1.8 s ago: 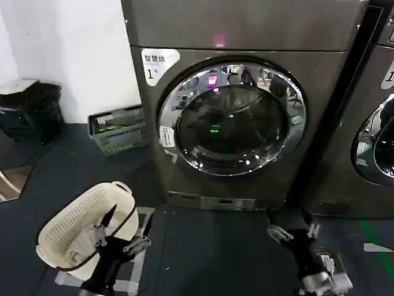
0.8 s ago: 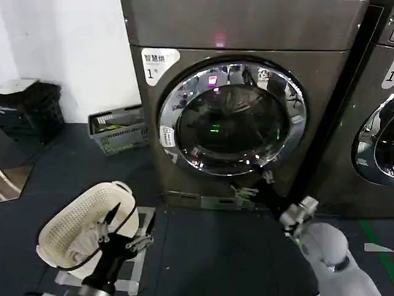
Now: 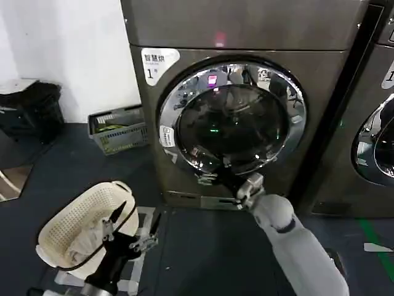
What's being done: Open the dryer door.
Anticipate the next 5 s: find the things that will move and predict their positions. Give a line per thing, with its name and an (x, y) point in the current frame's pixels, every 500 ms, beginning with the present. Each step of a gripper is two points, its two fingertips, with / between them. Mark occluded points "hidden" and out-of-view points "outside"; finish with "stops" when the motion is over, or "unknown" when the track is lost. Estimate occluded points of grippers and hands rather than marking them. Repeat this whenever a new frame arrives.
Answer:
round chrome and glass dryer door: (232, 119) (232, 119) (232, 119) (232, 119) (231, 119) (230, 120) (227, 122) (224, 128) (225, 136) (232, 142) (239, 148)
robot's left gripper: (128, 203)/(156, 211) (128, 204)/(156, 213) (128, 204)/(156, 213) (129, 203)/(158, 212) (130, 204)/(158, 213) (130, 204)/(158, 213) (122, 205)/(149, 212) (97, 193)/(126, 198) (85, 184)/(114, 189) (78, 170)/(106, 176) (87, 154)/(112, 161)
robot's right gripper: (185, 157)/(201, 146) (173, 151)/(190, 139) (163, 151)/(180, 139) (160, 146)/(176, 136) (154, 147)/(170, 135) (149, 150)/(165, 138) (142, 158)/(158, 145) (139, 170)/(153, 152) (150, 188)/(158, 165) (168, 205)/(172, 179) (188, 218)/(188, 190)

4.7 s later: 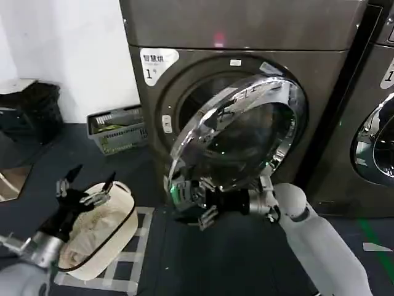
round chrome and glass dryer door: (236, 145) (242, 150) (244, 154) (246, 157) (248, 160) (252, 163) (267, 176) (279, 181) (292, 186) (312, 190) (333, 194)
robot's left gripper: (81, 164)/(108, 170) (94, 150)/(119, 159) (108, 141)/(130, 153) (141, 150)/(159, 166) (164, 165)/(180, 184) (181, 177)/(195, 198) (200, 189)/(213, 212) (218, 199)/(231, 224) (236, 203)/(249, 229) (259, 201)/(272, 228) (283, 196)/(296, 223)
robot's right gripper: (175, 212)/(177, 185) (196, 224)/(194, 195) (211, 246)/(204, 214) (228, 241)/(222, 210) (254, 221)/(251, 194) (297, 200)/(300, 176) (338, 198)/(348, 176) outside outside outside outside

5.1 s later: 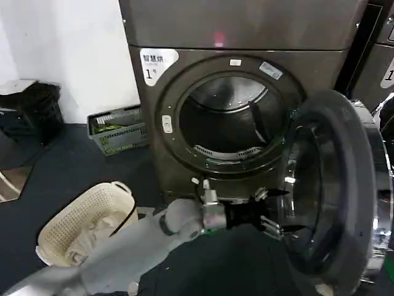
round chrome and glass dryer door: (337, 194) (353, 194) (362, 192) (367, 187) (369, 179) (369, 173) (369, 169) stops
robot's left gripper: (288, 195)/(301, 222) (311, 187)/(326, 213) (322, 174)/(339, 196) (329, 169)/(347, 191) (335, 166)/(355, 187) (322, 166)/(340, 184) (314, 166)/(332, 184) (337, 161)/(358, 181) (311, 150)/(332, 170) (268, 153)/(284, 175) (195, 176)/(203, 198)

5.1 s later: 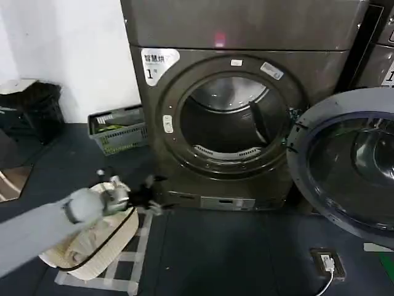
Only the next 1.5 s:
robot's left gripper: (182, 178)/(189, 199) (123, 192)/(129, 212) (92, 208)/(96, 228) (76, 215)/(80, 236)

